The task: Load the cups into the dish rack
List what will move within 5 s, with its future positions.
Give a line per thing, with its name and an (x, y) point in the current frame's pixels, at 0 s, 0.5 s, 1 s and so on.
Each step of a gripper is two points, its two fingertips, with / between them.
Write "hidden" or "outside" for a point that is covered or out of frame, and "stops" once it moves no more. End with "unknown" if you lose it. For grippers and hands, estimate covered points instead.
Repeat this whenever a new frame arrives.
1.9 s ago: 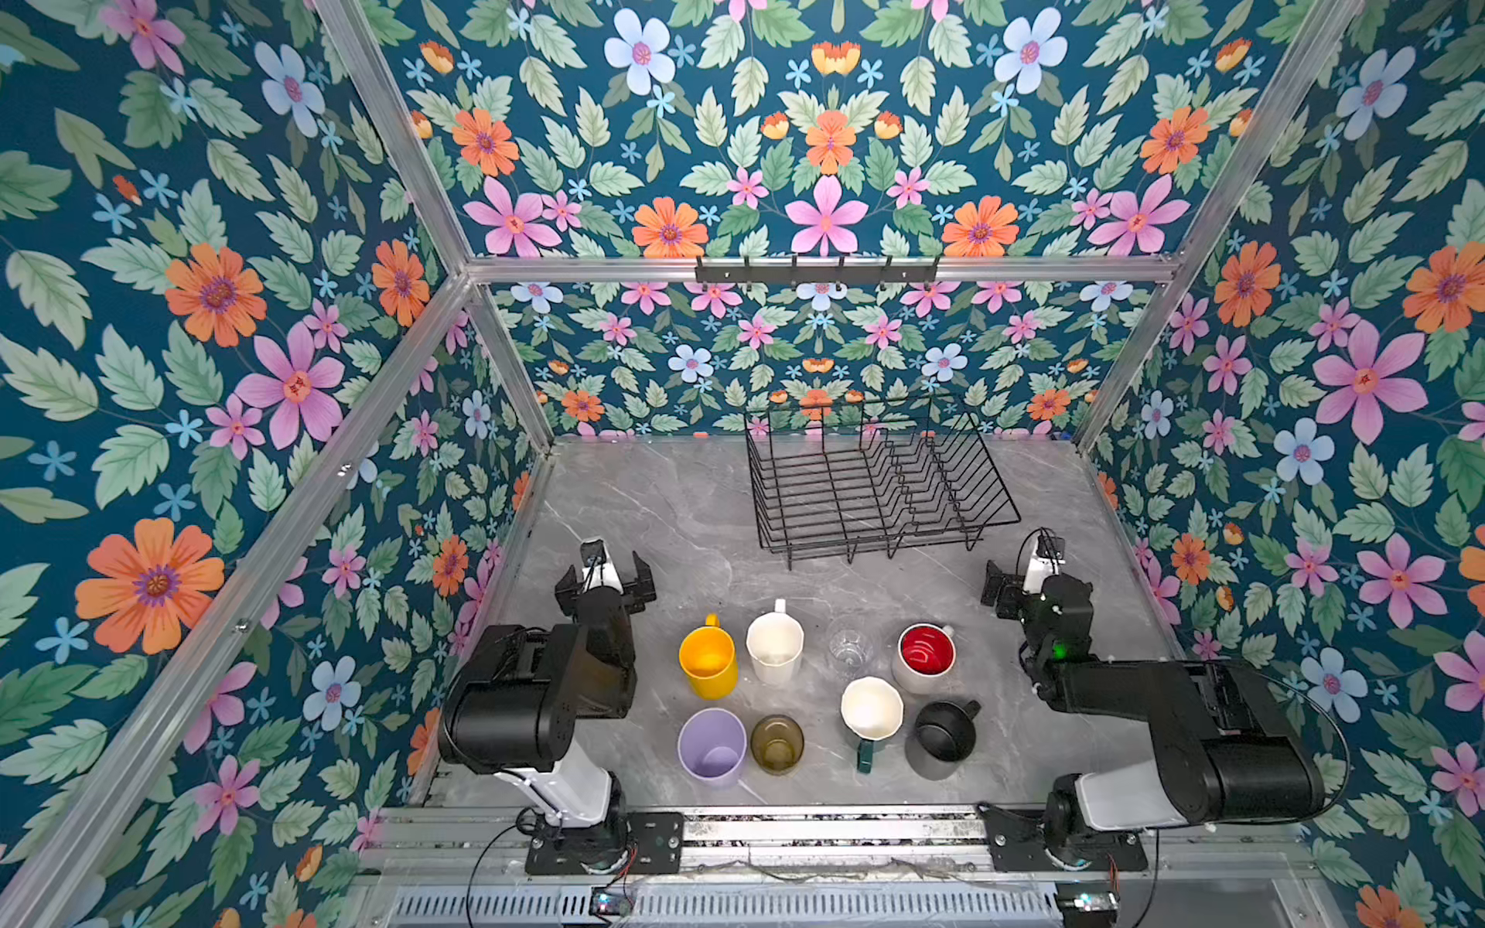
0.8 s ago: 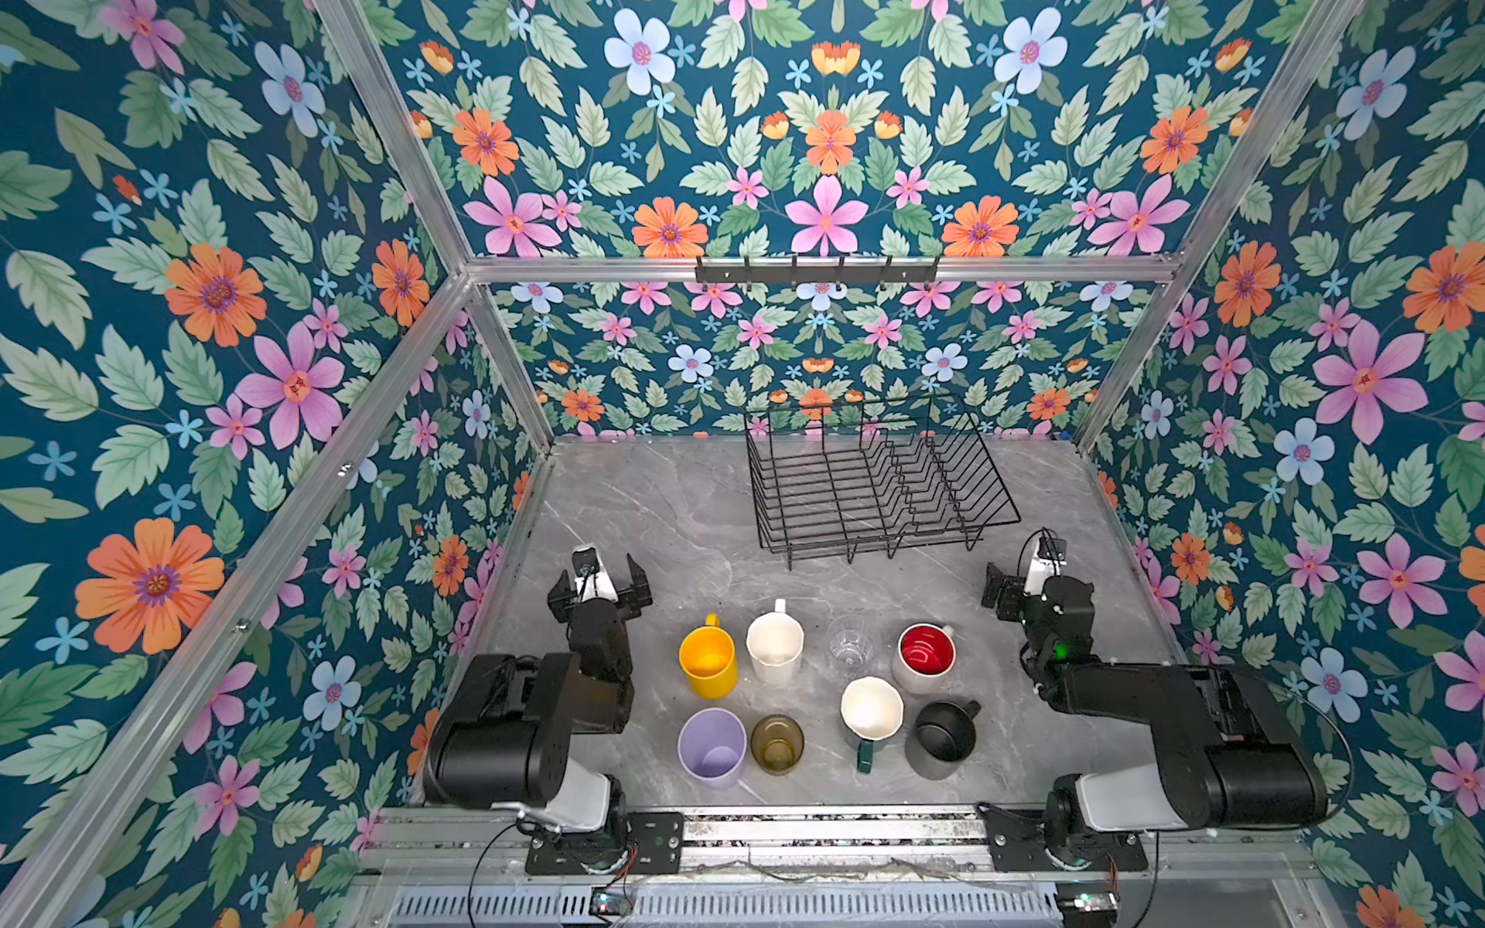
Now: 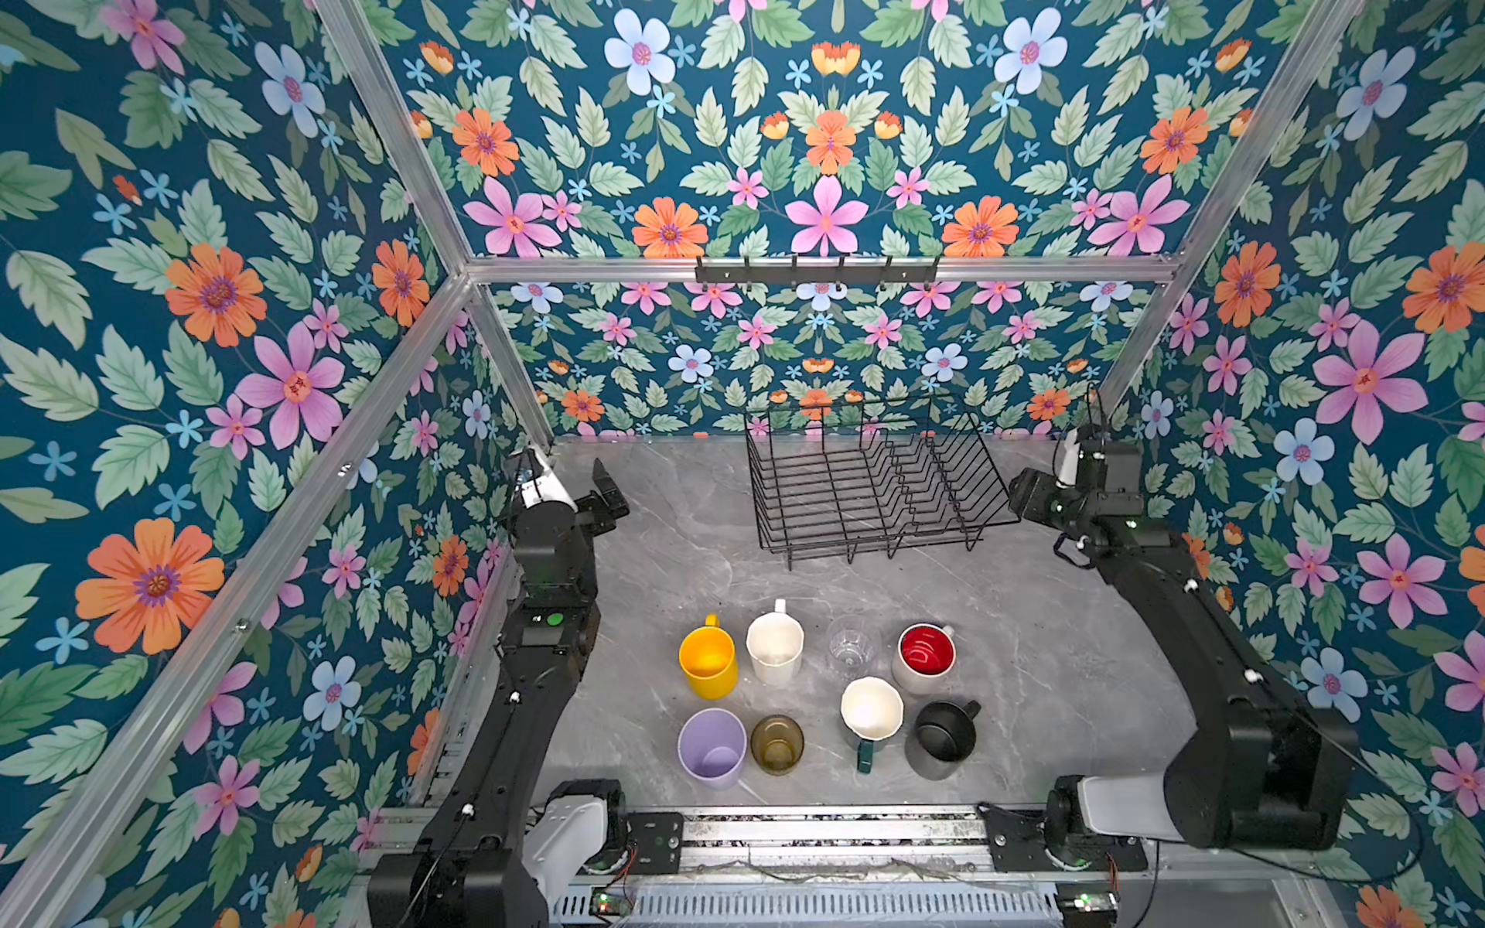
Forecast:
black wire dish rack: (877, 480) (877, 480) (877, 480) (847, 478) (837, 497) (826, 514) stops
robot's left gripper: (532, 487)/(597, 463) (560, 488)/(624, 472) (574, 484)/(637, 472) (579, 484)/(641, 473) (579, 483)/(641, 473) (580, 484)/(641, 473) (580, 484)/(642, 473) (580, 484)/(641, 473) (580, 484)/(641, 473) (565, 501)/(628, 486) (603, 588)/(651, 572)
robot's right gripper: (1016, 484)/(1059, 499) (1004, 484)/(1032, 493) (997, 510)/(1010, 513) (971, 526)/(976, 527) (965, 545)/(970, 545) (953, 552)/(957, 552) (955, 562)/(959, 562) (954, 562)/(971, 564) (956, 539)/(993, 543) (971, 526)/(1021, 535) (966, 529)/(1016, 539)

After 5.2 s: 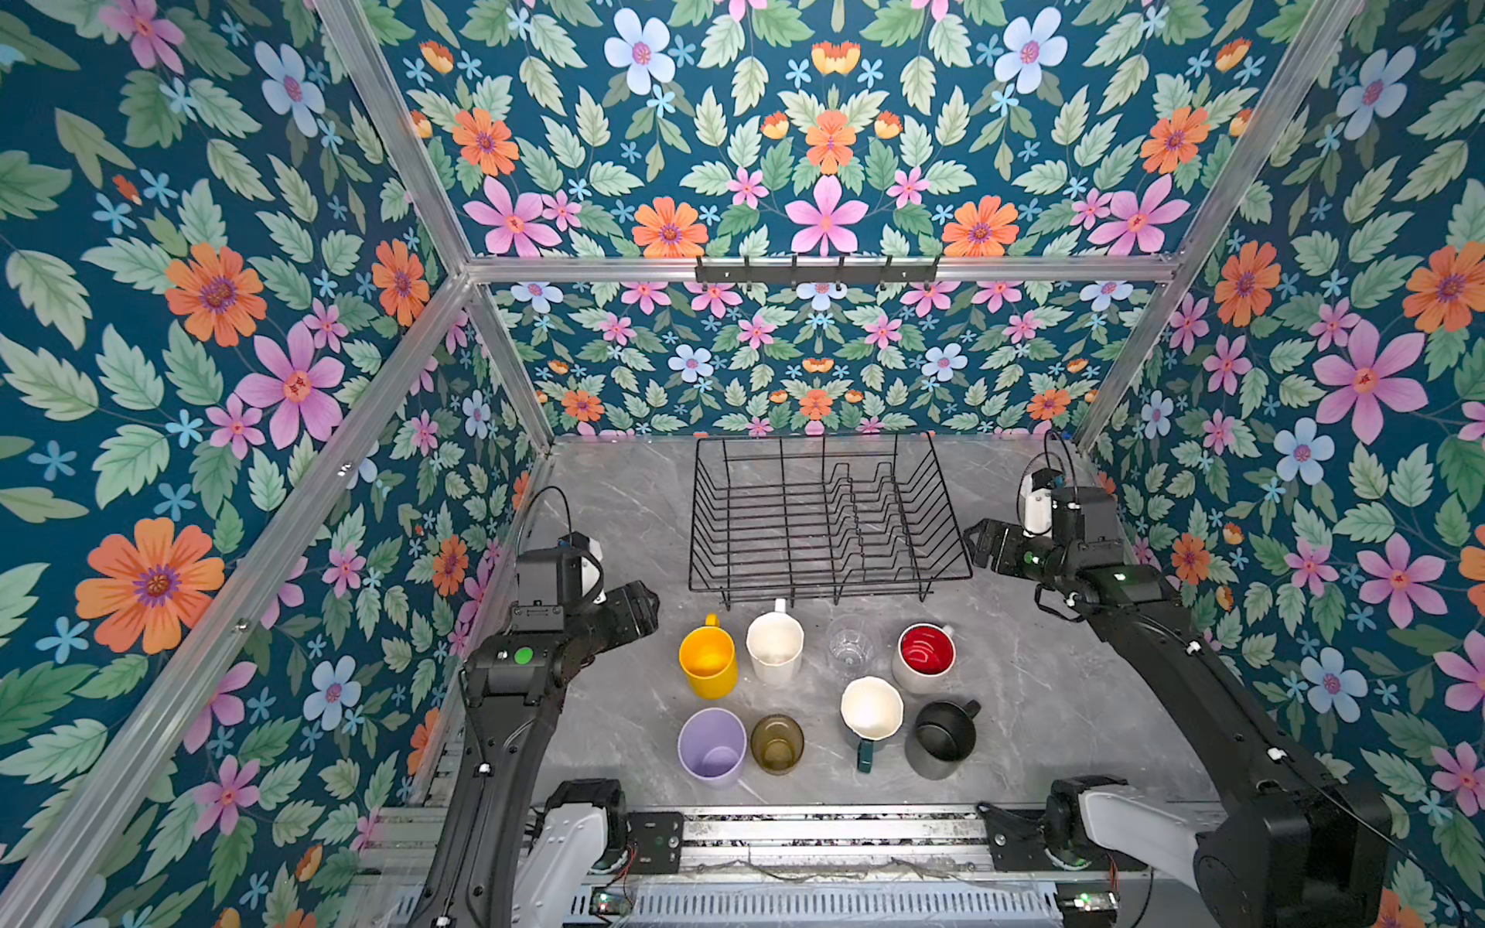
yellow mug: (708, 659) (708, 659) (708, 659) (708, 659) (710, 657) (703, 645) (689, 620) (703, 570) (767, 546) (776, 538) (785, 530)
robot's left gripper: (616, 617)/(660, 601) (644, 659)/(685, 644) (664, 660)/(701, 649) (678, 660)/(701, 654) (682, 661)/(689, 659) (675, 654)/(679, 653) (654, 639)/(658, 638) (676, 573)/(680, 573) (746, 549)/(749, 549) (770, 521)/(771, 521) (776, 519)/(775, 520)
robot's right gripper: (966, 534)/(1015, 545) (967, 541)/(1016, 552) (966, 547)/(1015, 558) (965, 550)/(1014, 561) (965, 550)/(1013, 560) (964, 550)/(1012, 560) (962, 548)/(1010, 557) (957, 545)/(1000, 556) (937, 546)/(957, 552) (925, 534)/(935, 527) (867, 542)/(879, 518)

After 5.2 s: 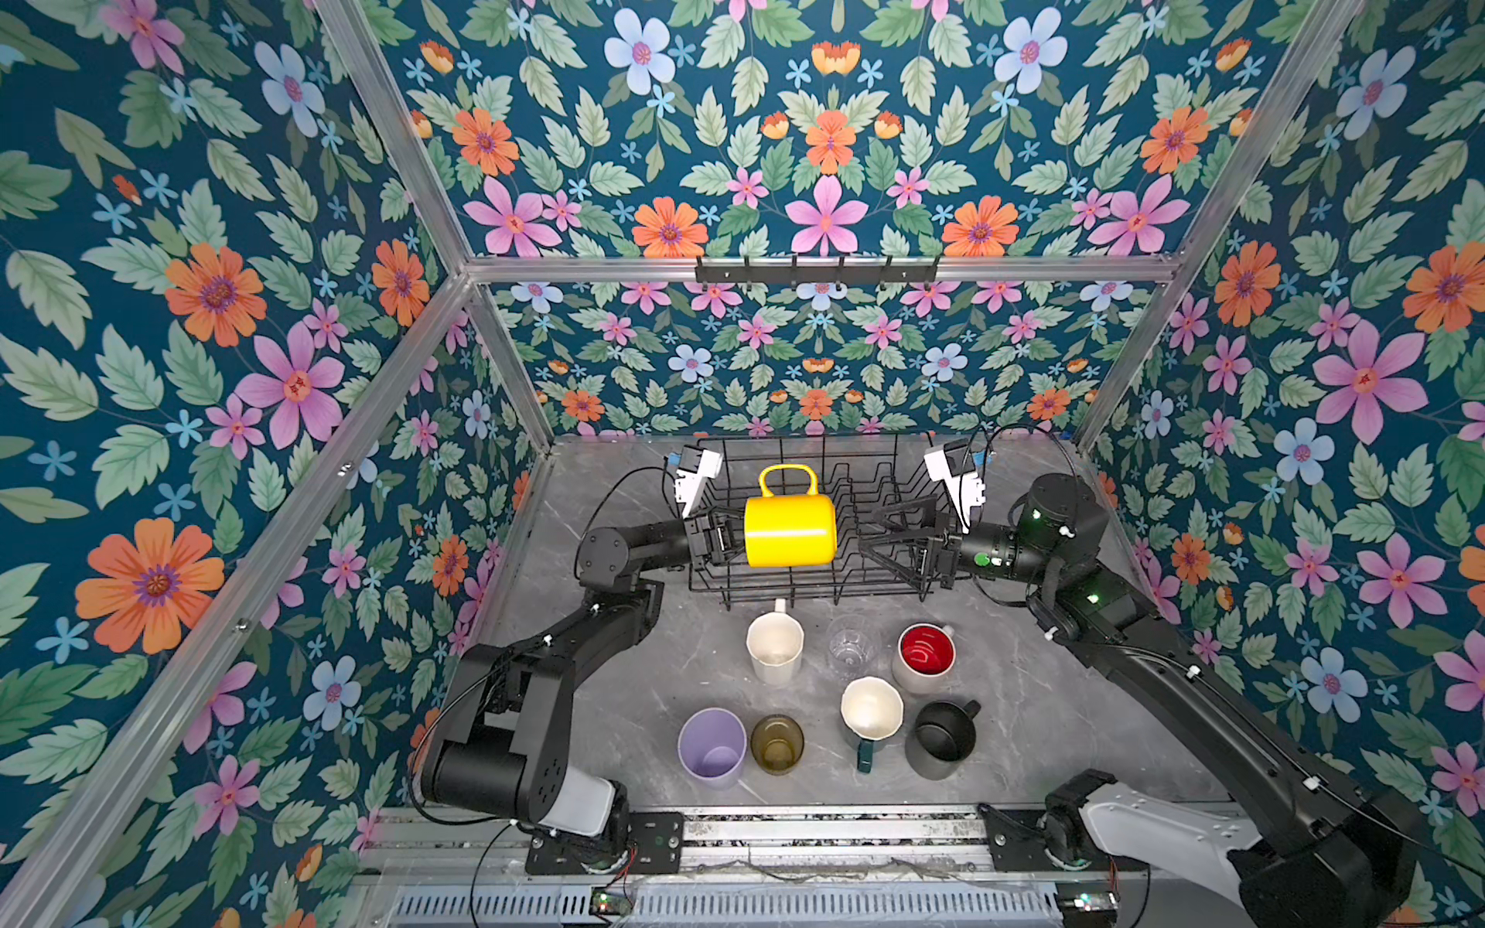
yellow mug: (789, 527) (787, 530) (787, 533) (787, 535) (784, 536) (782, 536) (823, 517) (891, 486) (905, 476) stops
robot's left gripper: (775, 521)/(774, 522) (774, 525)/(773, 526) (773, 527)/(773, 528) (773, 530)/(772, 531) (772, 531)/(772, 532) (772, 532)/(771, 533) (771, 525)/(768, 532) (748, 495)/(758, 507) (654, 473)/(706, 476) (609, 479)/(671, 477) (600, 485)/(665, 482)
robot's right gripper: (862, 542)/(872, 514) (838, 538)/(847, 509) (801, 548)/(811, 519) (785, 545)/(795, 516) (777, 548)/(784, 522) (776, 549)/(782, 524) (787, 532)/(805, 512) (874, 487)/(910, 488) (898, 468)/(944, 481) (892, 459)/(937, 473) (888, 456)/(930, 472)

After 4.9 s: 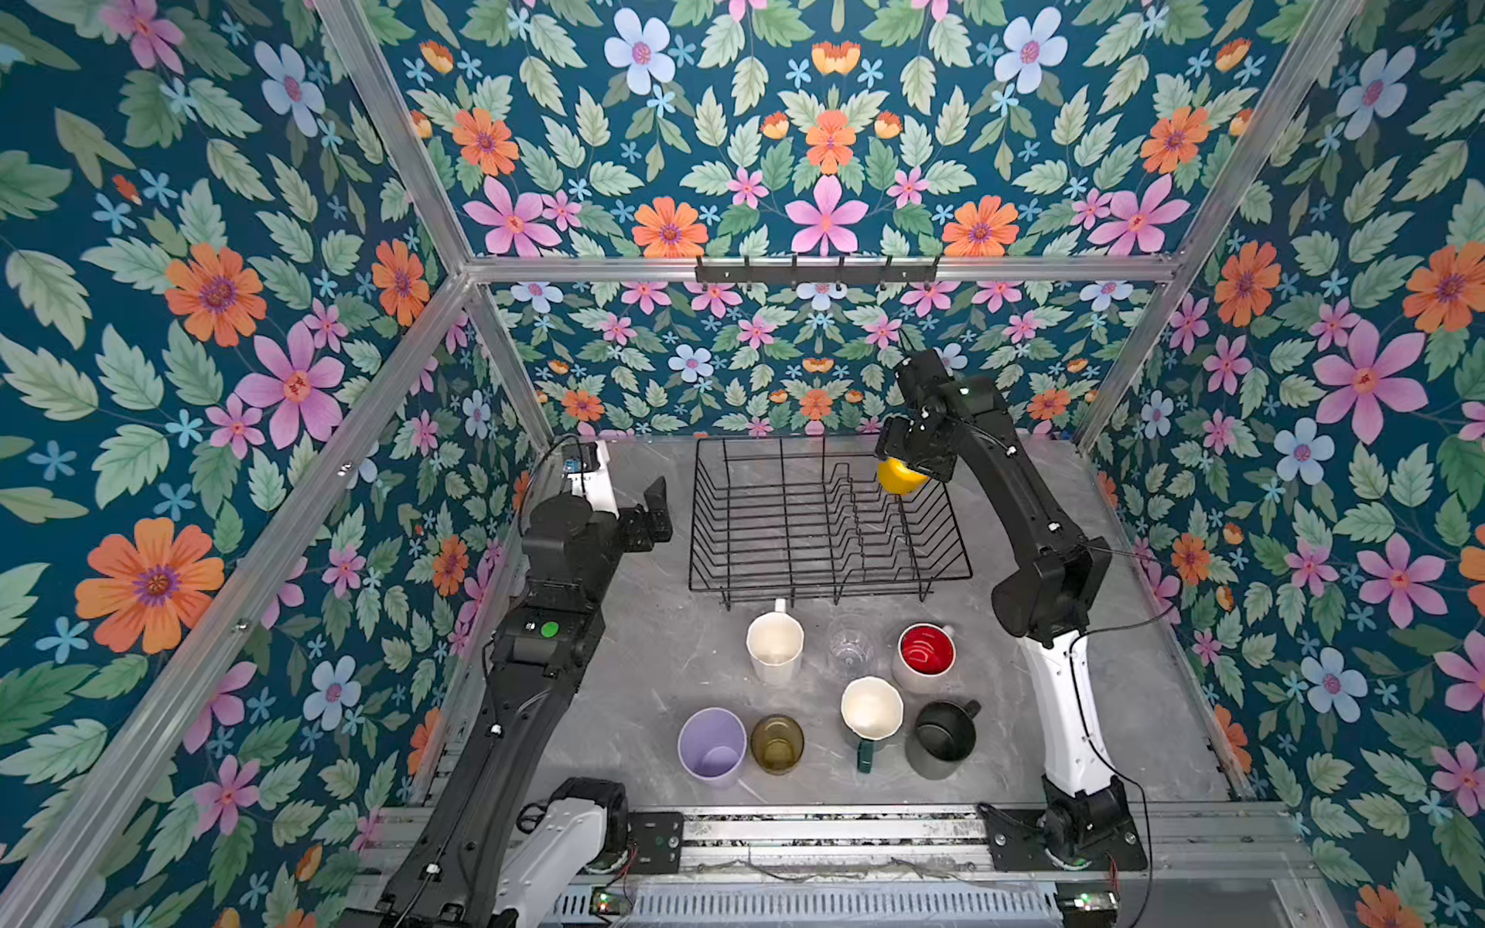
yellow mug: (905, 466) (904, 474) (898, 477) (895, 484) stops
robot's right gripper: (887, 454)/(930, 469) (890, 461)/(931, 477) (884, 464)/(923, 480) (880, 472)/(919, 487) (880, 477)/(918, 492) (878, 480)/(919, 495) (881, 461)/(924, 478) (907, 463)/(956, 477) (950, 590)/(1004, 602) (956, 693)/(1007, 703) (954, 730)/(987, 741)

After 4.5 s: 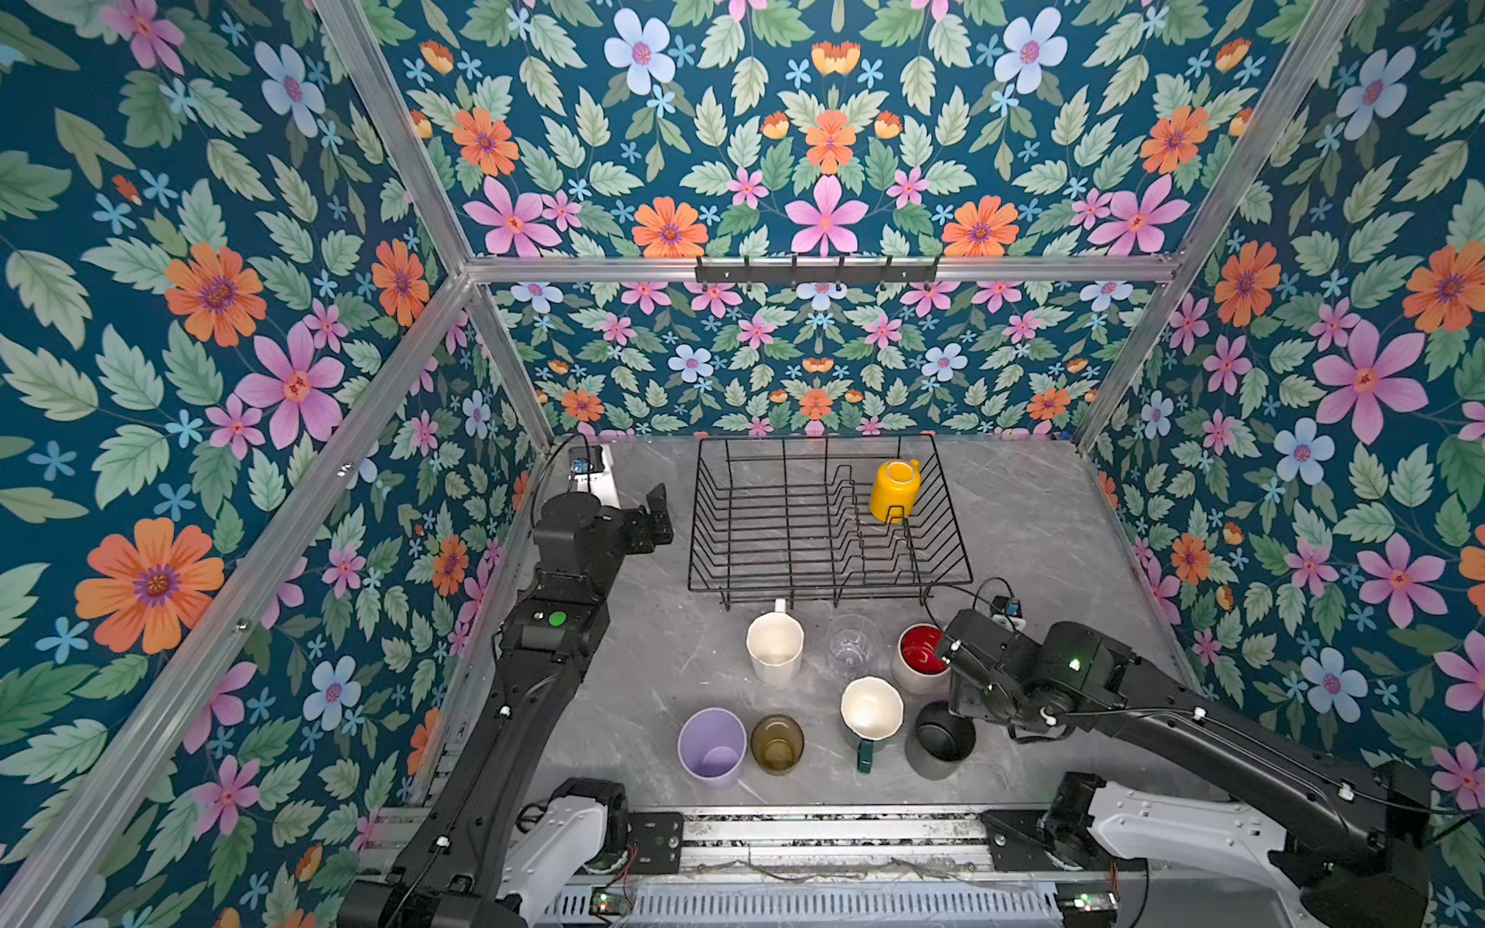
black mug: (942, 738) (942, 738) (942, 738) (942, 736) (946, 728) (963, 683) (930, 621) (888, 561) (846, 522) (810, 522) (793, 539)
robot's left gripper: (599, 493)/(663, 488) (599, 494)/(663, 488) (600, 494)/(663, 489) (601, 495)/(664, 490) (602, 496)/(664, 490) (602, 497)/(663, 490) (629, 490)/(687, 493) (690, 483)/(730, 509) (739, 498)/(762, 540) (750, 507)/(770, 555) (752, 511)/(771, 560)
robot's right gripper: (956, 693)/(1007, 703) (954, 730)/(987, 741) (954, 738)/(979, 749) (958, 736)/(972, 742) (968, 739)/(973, 741) (995, 697)/(1000, 699) (955, 632)/(960, 634) (903, 568)/(906, 571) (858, 520)/(859, 523) (812, 527)/(812, 529) (798, 550)/(799, 552)

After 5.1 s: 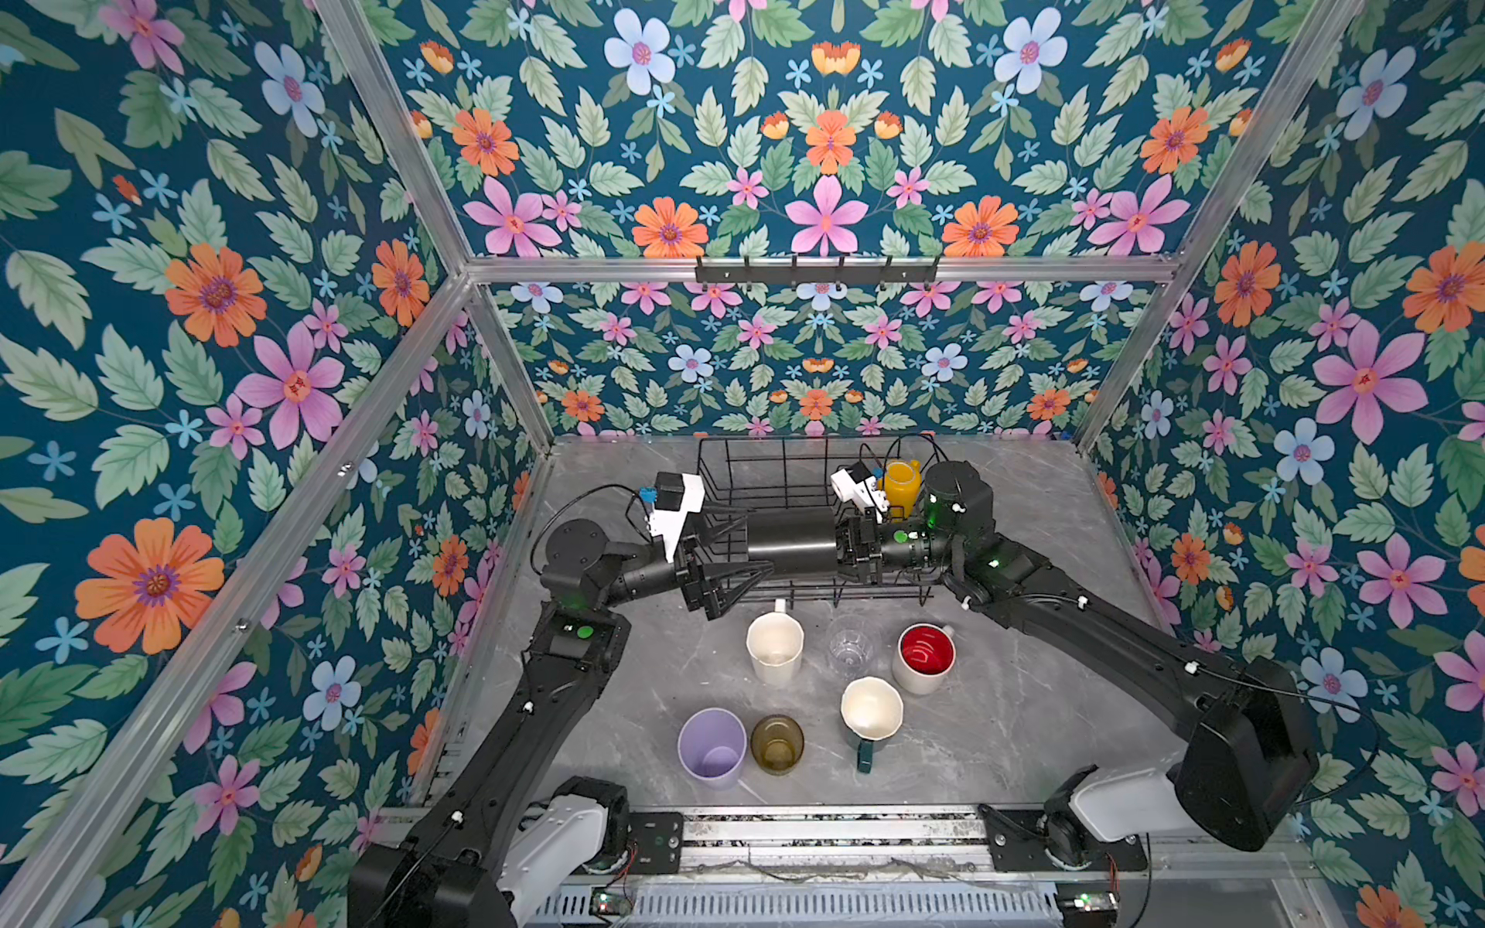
black mug: (791, 543) (772, 552) (759, 557) (756, 559) (757, 561) (758, 562) (757, 562) (755, 563) (757, 563) (773, 561) (787, 554)
robot's left gripper: (753, 512)/(771, 563) (759, 520)/(773, 574) (762, 525)/(774, 580) (768, 529)/(777, 585) stops
robot's right gripper: (796, 552)/(796, 554) (770, 561)/(770, 564) (761, 567)/(762, 570) (758, 572)/(759, 574) (759, 572)/(760, 574) (763, 571)/(763, 573) (759, 573)/(759, 575) (753, 573)/(754, 575) (753, 576)/(754, 578) (771, 570)/(771, 572) (784, 564)/(784, 566)

